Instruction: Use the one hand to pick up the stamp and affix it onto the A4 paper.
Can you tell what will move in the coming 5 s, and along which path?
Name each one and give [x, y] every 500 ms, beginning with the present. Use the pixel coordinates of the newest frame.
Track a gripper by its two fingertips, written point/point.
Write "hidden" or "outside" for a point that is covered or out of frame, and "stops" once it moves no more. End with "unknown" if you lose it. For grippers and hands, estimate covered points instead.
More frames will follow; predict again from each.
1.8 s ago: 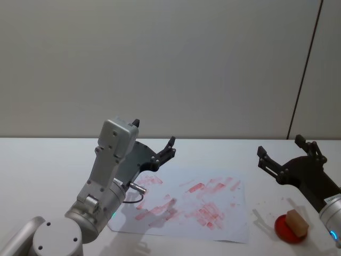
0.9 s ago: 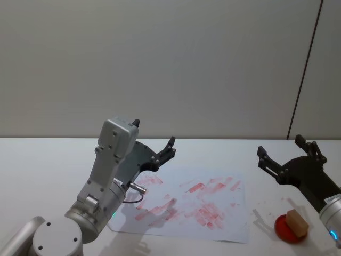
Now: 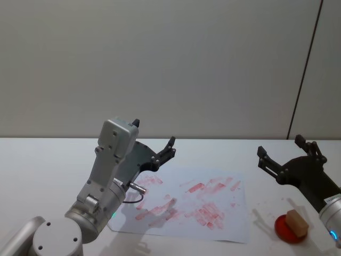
robot's right gripper: [262, 150]/[297, 139] [261, 153]/[296, 141] [272, 182]/[305, 168] [286, 215]/[317, 199] [281, 226]/[310, 209] [278, 231]/[306, 213] [279, 234]/[308, 216] [276, 235]/[305, 217] [276, 234]/[304, 216] stops

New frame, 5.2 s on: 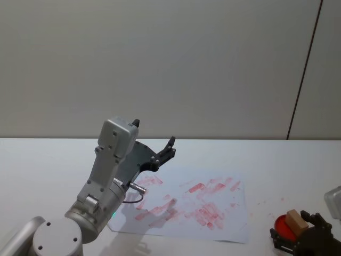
wooden stamp block: [297, 223] [295, 224] [294, 224] [292, 226] [278, 202] [234, 180] [220, 184] [205, 188] [191, 193] [186, 182] [203, 156]
robot's right gripper: [273, 232]/[302, 215] [274, 231]/[301, 215] [280, 227]/[294, 218] [285, 224]/[291, 220] [270, 200]/[277, 196] [226, 178]/[232, 174] [196, 184]/[201, 179] [186, 192]/[191, 188] [186, 195]/[191, 191] [181, 183]/[187, 179] [198, 156]/[204, 153]

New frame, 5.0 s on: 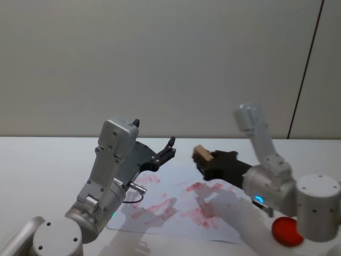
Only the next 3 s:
wooden stamp block: [203, 156] [250, 179] [267, 192] [282, 204] [291, 215] [294, 224] [294, 225]
robot's right gripper: [198, 156]/[204, 153] [243, 179]/[250, 176] [260, 195]/[267, 191] [276, 205]/[282, 201] [285, 215]/[291, 211] [286, 221]/[296, 213] [280, 226]/[303, 211]

